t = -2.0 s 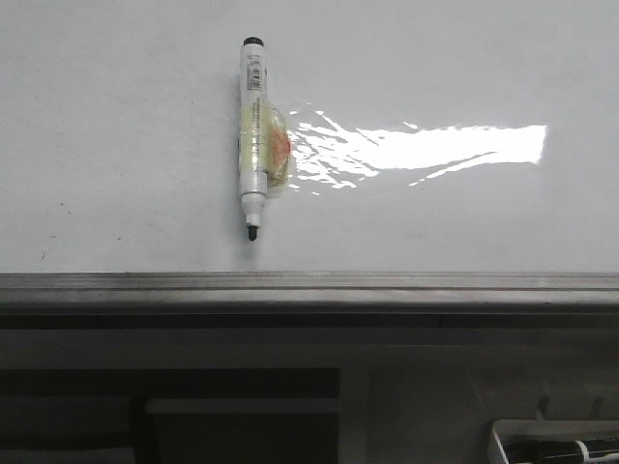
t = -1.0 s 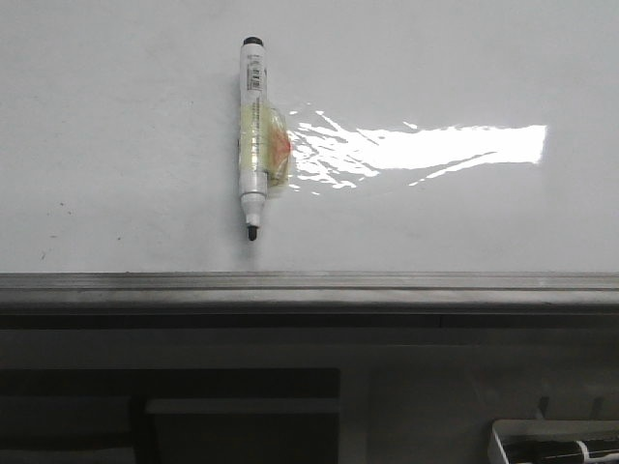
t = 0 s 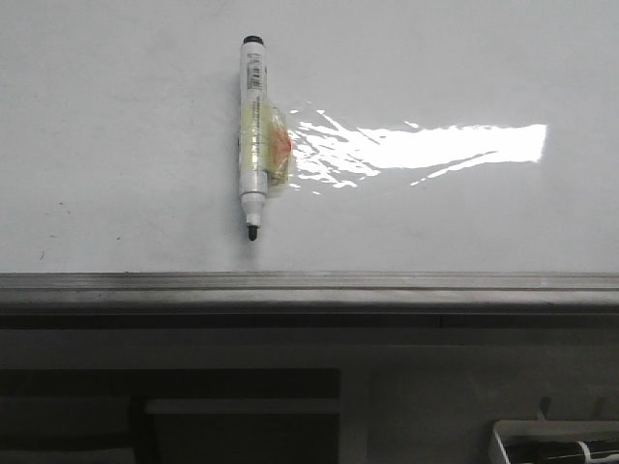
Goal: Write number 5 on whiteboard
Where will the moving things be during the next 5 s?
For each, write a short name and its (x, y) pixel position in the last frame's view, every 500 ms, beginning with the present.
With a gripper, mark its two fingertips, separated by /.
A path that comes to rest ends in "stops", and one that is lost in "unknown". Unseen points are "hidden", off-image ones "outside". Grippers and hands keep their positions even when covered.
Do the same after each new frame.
white marker with taped red magnet: (255, 138) (255, 138) (255, 138) (255, 138) (255, 138) (253, 136) (300, 137) (336, 157) (340, 179) stops
robot's left gripper: outside outside outside (166, 160)/(207, 147) (225, 192)/(266, 180) (242, 229)/(273, 221) (268, 240)/(276, 244) (242, 257)/(241, 270) (230, 284)/(226, 299) stops
robot's right gripper: outside outside outside outside outside outside outside outside outside (377, 81)/(400, 64) (344, 112)/(374, 101)

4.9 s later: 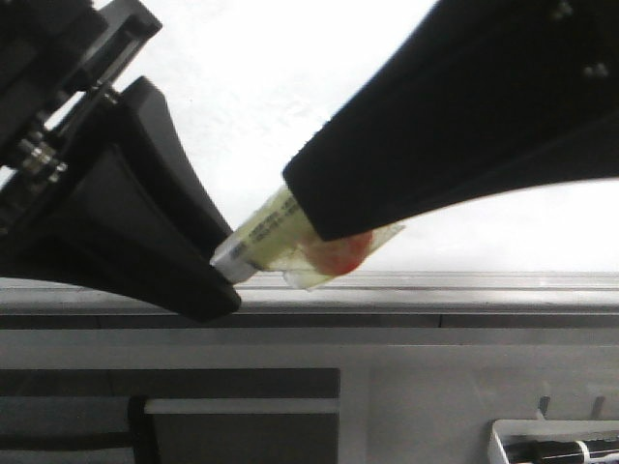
white marker with taped red magnet: (340, 180) (333, 198) (330, 182) (330, 143) (330, 120) hidden hidden hidden (406, 0) (371, 6) (380, 23)
robot's left gripper: (230, 284)/(226, 299) (231, 283)/(226, 298) (221, 300)/(216, 316) (272, 189)/(271, 269) outside outside outside stops
robot's right gripper: (347, 107)/(377, 96) (335, 129)/(360, 119) (342, 128)/(351, 122) (338, 110)/(348, 105) outside outside outside outside outside outside outside

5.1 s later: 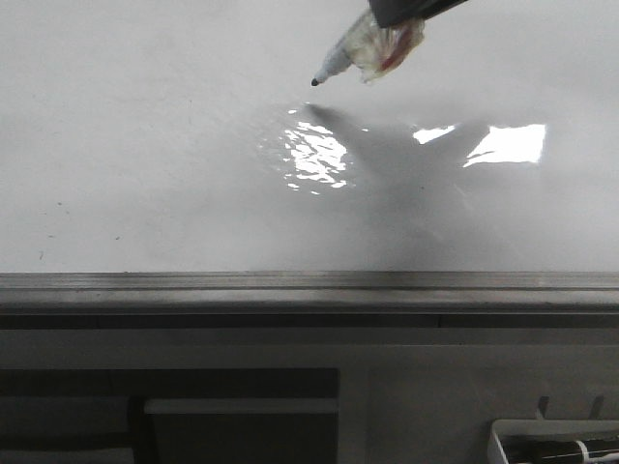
white marker with taped red magnet: (389, 27) (375, 59) (378, 100) (422, 119) (399, 203) (367, 82) (369, 75) (372, 67) (372, 66) (420, 60) hidden
robot's right gripper: outside (397, 13)/(411, 11) (396, 47)/(410, 45) (442, 73)/(456, 72) (403, 144)/(418, 142) (382, 15)/(397, 13) outside (398, 7)/(413, 6) (391, 10)/(406, 9) (437, 21)/(453, 20) (457, 16)/(472, 16)

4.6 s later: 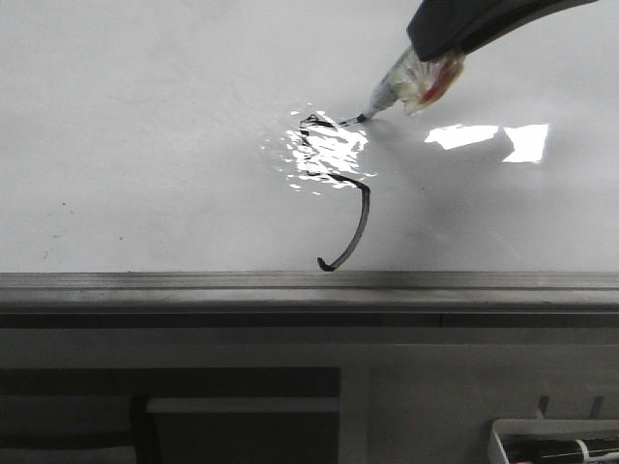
white marker with taped red magnet: (431, 58) hidden hidden (293, 99) (281, 109) (267, 123) (249, 130) (219, 114) (194, 95) (188, 99) (184, 79)
robot's left gripper: outside outside outside (4, 47)/outside (148, 131)/(119, 182) (173, 144)/(169, 157) (172, 147)/(171, 151) (180, 135)/(164, 176) (165, 158)/(157, 180) (161, 167)/(153, 187) (169, 154)/(165, 166)
robot's right gripper: (452, 17)/(468, 17) (456, 9)/(472, 9) outside (293, 1)/outside (245, 11)/outside (248, 19)/(261, 5) (251, 24)/(264, 10) outside outside outside outside

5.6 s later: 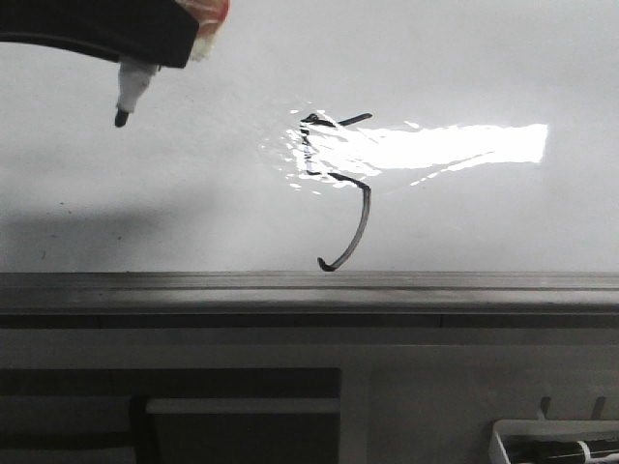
white marker with taped red magnet: (168, 0) (193, 70) (211, 110) stops
robot's left gripper: (171, 40)/(183, 36) (194, 141)/(206, 139) (212, 176)/(225, 174) (208, 163)/(221, 161) (201, 165)/(230, 159) (192, 152)/(255, 137) outside outside stops

